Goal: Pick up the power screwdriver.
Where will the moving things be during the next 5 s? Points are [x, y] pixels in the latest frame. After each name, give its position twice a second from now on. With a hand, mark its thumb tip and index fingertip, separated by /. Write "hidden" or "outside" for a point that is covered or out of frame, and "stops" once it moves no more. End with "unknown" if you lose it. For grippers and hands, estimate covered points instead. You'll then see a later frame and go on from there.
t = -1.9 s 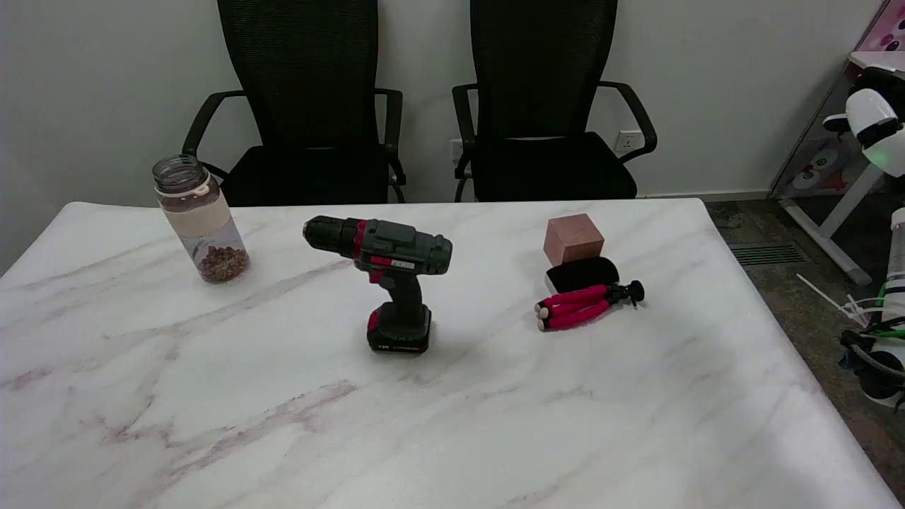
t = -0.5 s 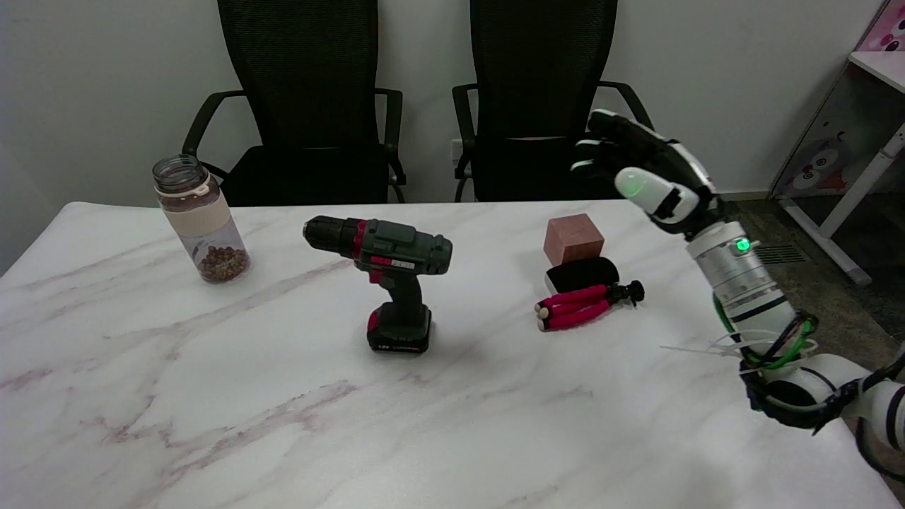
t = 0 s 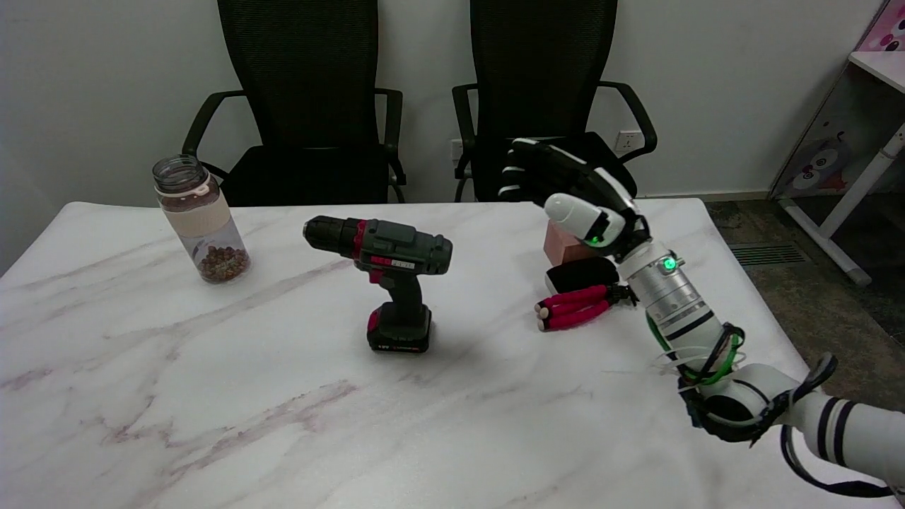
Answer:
five-fingered robot hand: [549, 204]/[513, 143] [499, 232]/[470, 164] [472, 268]/[458, 183] [450, 295]/[445, 198] [436, 310]/[431, 209] [422, 313]/[423, 216] [410, 314]/[416, 222] [400, 315]/[409, 226] [387, 310]/[400, 226] [379, 303]/[394, 223] [376, 294]/[395, 221]

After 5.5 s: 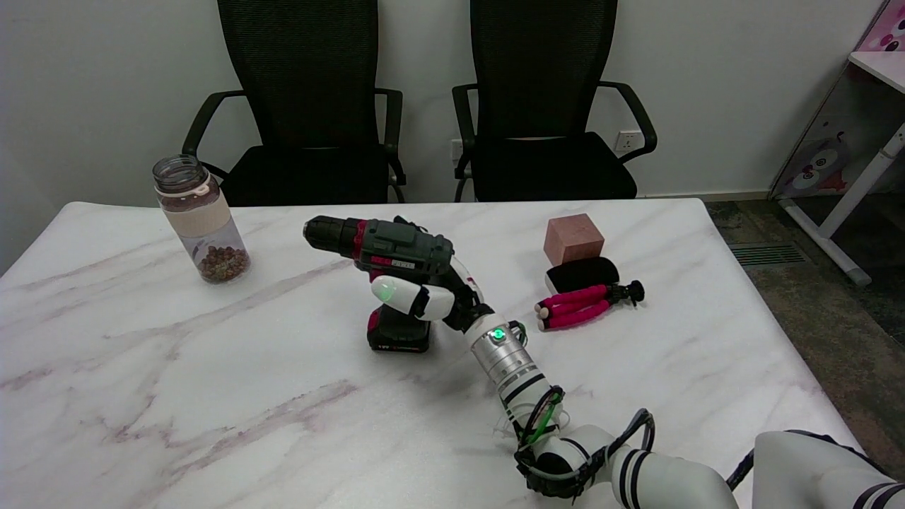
dark green and red power screwdriver: [387, 277] [386, 278] [382, 284] [377, 289] [374, 288] [373, 287] [373, 285] [373, 282] [373, 275] [371, 255] [371, 200]
five-fingered robot hand: [373, 286]/[396, 219] [372, 284]/[394, 218] [369, 284]/[388, 218] [366, 287]/[380, 218] [360, 286]/[372, 220] [352, 294]/[359, 238] [342, 305]/[350, 263] [336, 292]/[342, 274] [335, 283]/[346, 269] [332, 264]/[343, 248] [330, 211]/[341, 195]

